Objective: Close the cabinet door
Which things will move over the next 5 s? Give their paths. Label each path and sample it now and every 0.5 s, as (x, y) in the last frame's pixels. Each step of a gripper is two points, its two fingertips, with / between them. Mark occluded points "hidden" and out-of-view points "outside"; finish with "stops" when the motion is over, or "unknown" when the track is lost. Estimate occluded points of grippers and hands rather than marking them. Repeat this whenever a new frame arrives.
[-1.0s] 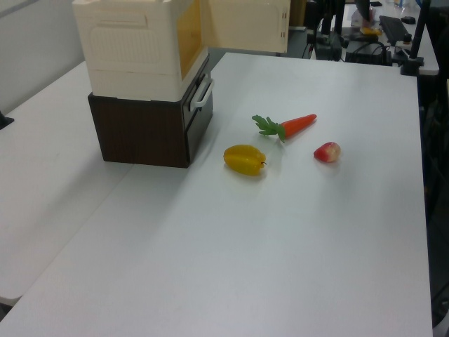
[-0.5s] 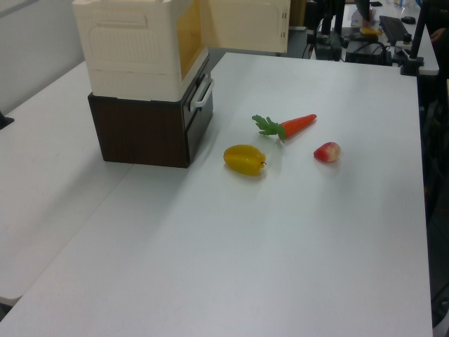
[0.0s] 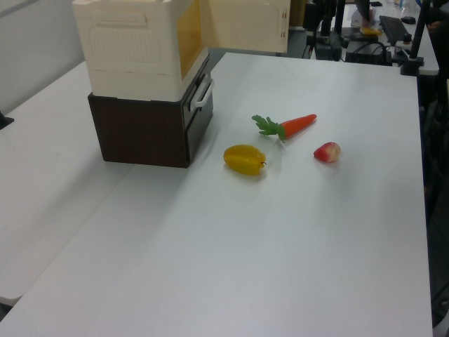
cream cabinet door: (246, 22) (246, 22) (246, 22) (246, 22) (246, 22) (246, 22) (245, 23) (243, 26) (231, 31) (208, 35) (191, 36)
black robot gripper: (309, 42)/(312, 42) (314, 45)/(318, 45) (318, 38)/(321, 38) (314, 29)/(317, 30) (305, 25)/(308, 25) (295, 24)/(299, 25) (282, 25)/(285, 26) (266, 29)/(269, 30) (241, 36)/(244, 37) (212, 46)/(214, 49) (192, 54)/(195, 57)

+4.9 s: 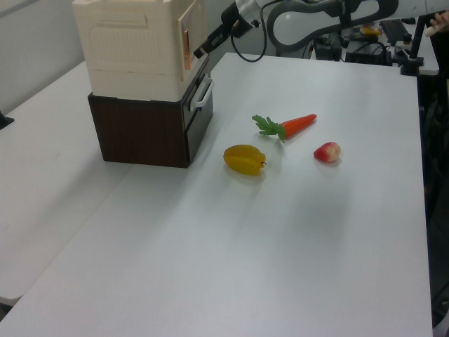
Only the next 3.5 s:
black robot gripper: (194, 53)/(197, 56) (185, 57)/(188, 60) (192, 60)/(196, 62) (210, 62)/(213, 65) (268, 63)/(272, 64) (314, 53)/(318, 53) (339, 54)/(344, 54) (343, 52)/(347, 52)

